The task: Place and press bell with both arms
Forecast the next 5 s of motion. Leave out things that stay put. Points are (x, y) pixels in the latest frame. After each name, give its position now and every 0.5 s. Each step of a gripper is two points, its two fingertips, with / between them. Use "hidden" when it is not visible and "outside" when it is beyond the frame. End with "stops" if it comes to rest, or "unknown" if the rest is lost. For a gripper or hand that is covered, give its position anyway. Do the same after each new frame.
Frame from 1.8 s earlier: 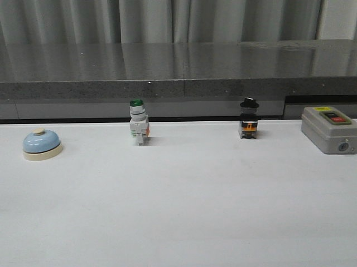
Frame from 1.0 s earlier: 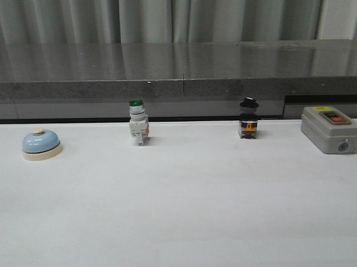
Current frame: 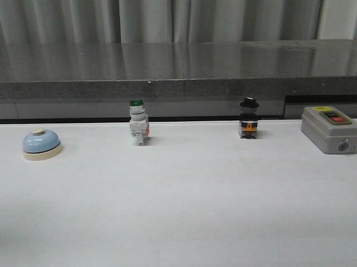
blue bell with cream base: (42, 145) (42, 145) (42, 145) (42, 145) (42, 145) (42, 145) (39, 145) (45, 128) (115, 98) (169, 138) (184, 179)
robot's left gripper: outside outside outside outside/(38, 90) (19, 127)/(57, 125) (23, 152)/(59, 151) (29, 150)/(55, 149) (23, 123)/(49, 122) (82, 74)/(109, 75) (166, 145)/(193, 153) (175, 185)/(202, 197)

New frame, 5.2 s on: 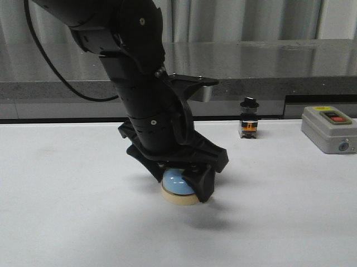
robot's left gripper: (172, 184)/(205, 199) (170, 149)/(212, 163) (66, 51)/(109, 50) outside outside outside outside outside stops

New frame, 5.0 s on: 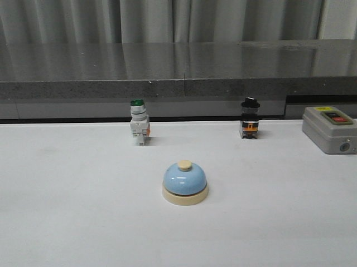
robot's right gripper: outside outside outside outside (239, 117)/(239, 117) (188, 141)/(188, 141) (186, 162)/(186, 162) (191, 133)/(191, 133) (286, 21)/(286, 21) outside outside

